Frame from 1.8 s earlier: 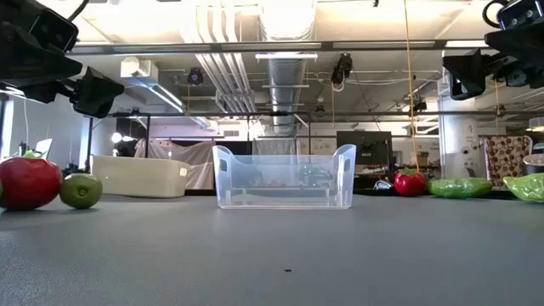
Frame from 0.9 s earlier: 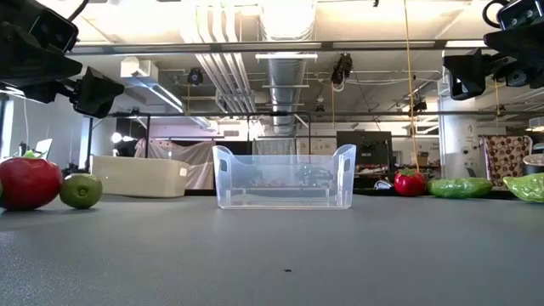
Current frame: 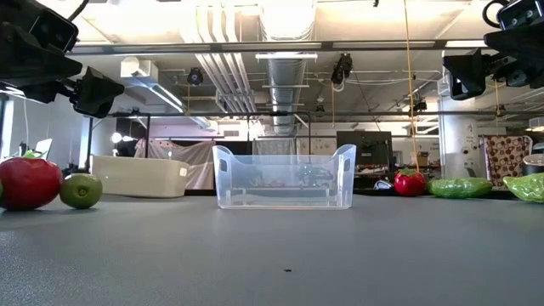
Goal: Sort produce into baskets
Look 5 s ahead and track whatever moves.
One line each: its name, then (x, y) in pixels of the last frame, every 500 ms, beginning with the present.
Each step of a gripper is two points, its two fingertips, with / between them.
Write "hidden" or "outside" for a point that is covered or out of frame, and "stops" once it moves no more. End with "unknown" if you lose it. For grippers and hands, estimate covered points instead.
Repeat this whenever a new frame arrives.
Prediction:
robot's right gripper: (486, 50)/(445, 71) (483, 33)/(444, 63) outside/(411, 22) outside/(409, 34) outside outside outside outside outside outside (350, 102)/(379, 116)

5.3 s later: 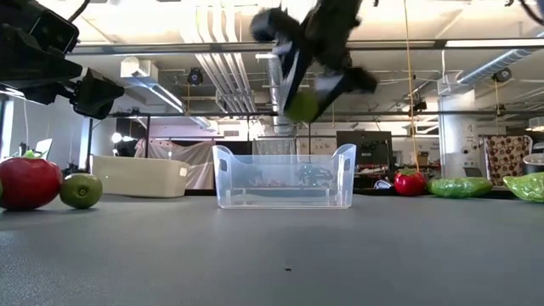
round green lime: (302, 106) (297, 160) (303, 184) (306, 188) stops
robot's right gripper: (283, 116)/(304, 126) (288, 178)/(303, 179) (293, 189)/(311, 187) (296, 121)/(314, 124) (361, 59)/(381, 55) (414, 88)/(442, 85) (430, 134)/(453, 136) (433, 156)/(457, 162) (434, 174)/(456, 181) (441, 181)/(459, 187) (447, 178)/(462, 181)

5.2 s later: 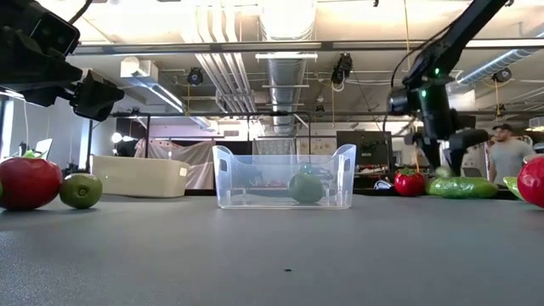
oval green lime: (445, 174) (396, 140) (331, 127) (304, 149) (305, 166) (309, 184) (311, 188) stops
red tomato: (541, 181) (539, 181) (531, 183) stops
robot's left gripper: (118, 95)/(81, 78) (118, 95)/(81, 78) (118, 95)/(81, 78) (118, 95)/(81, 78) (118, 96)/(81, 78) (118, 95)/(81, 78) (118, 96)/(81, 78) (119, 97)/(81, 80) (119, 97)/(81, 79) (119, 96)/(81, 79) outside
robot's right gripper: (439, 166)/(455, 170) (387, 129)/(410, 135) (307, 107)/(333, 118) (288, 146)/(316, 149) (291, 165)/(319, 164) (296, 183)/(325, 179) (295, 142)/(330, 140) outside/(418, 30) outside/(507, 36) outside/(437, 23) outside/(385, 39)

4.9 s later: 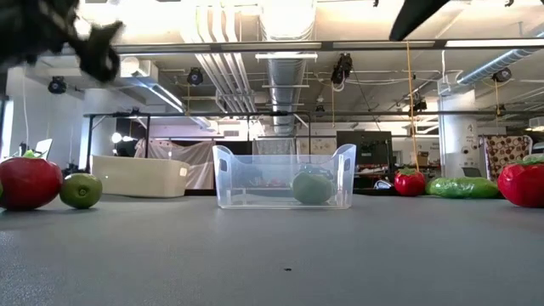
round green lime: (81, 190) (81, 190) (81, 190) (81, 190) (82, 190) (86, 187) (152, 128) (213, 109) (242, 142) (271, 174) (282, 187)
robot's left gripper: (127, 10)/outside outside (115, 93)/(99, 76) (104, 157)/(87, 159) (96, 183)/(71, 190) (93, 197)/(66, 206) (150, 145)/(140, 142) (253, 119)/(257, 111) (267, 177)/(276, 179) (275, 179)/(288, 183) (224, 83)/(224, 68)
robot's right gripper: outside/(394, 38) outside/(353, 34) outside/(346, 23) outside/(352, 19) outside/(349, 11) outside/(346, 11) outside/(347, 22) outside outside outside outside

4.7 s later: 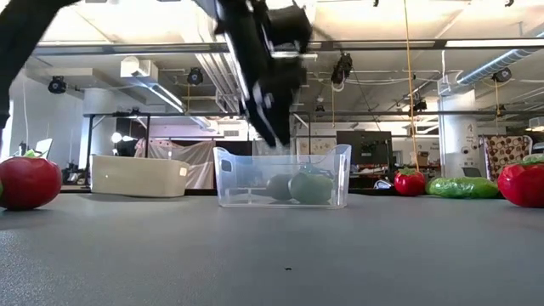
round green lime: (0, 190) (0, 190) (0, 190) (0, 191) (2, 188) (46, 152) (203, 87) (256, 139) (258, 175) (258, 181) (258, 187)
robot's left gripper: (273, 143)/(285, 142) (154, 76)/(143, 53) outside outside outside (14, 167)/(12, 163) (210, 101)/(219, 91) (244, 161)/(254, 160) (246, 178)/(262, 179) (185, 103)/(192, 94) (45, 125)/(33, 124)
robot's right gripper: outside outside outside outside/(312, 4) outside/(313, 4) outside/(339, 2) outside outside outside outside outside

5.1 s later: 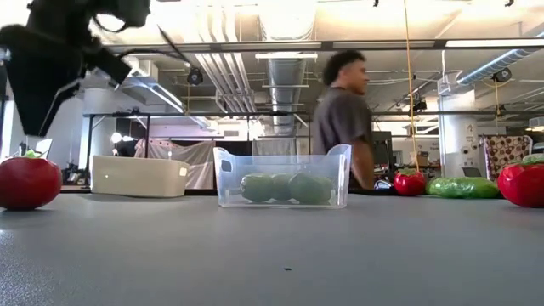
red tomato: (26, 183) (27, 183) (61, 157) (124, 122) (147, 140) (151, 160) hidden hidden hidden hidden hidden
robot's left gripper: (38, 136)/(28, 136) (29, 189)/(24, 195) (46, 184)/(31, 186) (152, 109)/(154, 109) (140, 152)/(156, 152) (151, 174)/(167, 175) (160, 182)/(176, 183) (163, 179)/(181, 180) (167, 150)/(186, 147) (178, 100)/(194, 92) (183, 81)/(197, 70)
robot's right gripper: outside outside/(381, 5) outside outside outside outside outside outside (331, 16)/(355, 21) (364, 107)/(390, 99) (395, 153)/(414, 142)

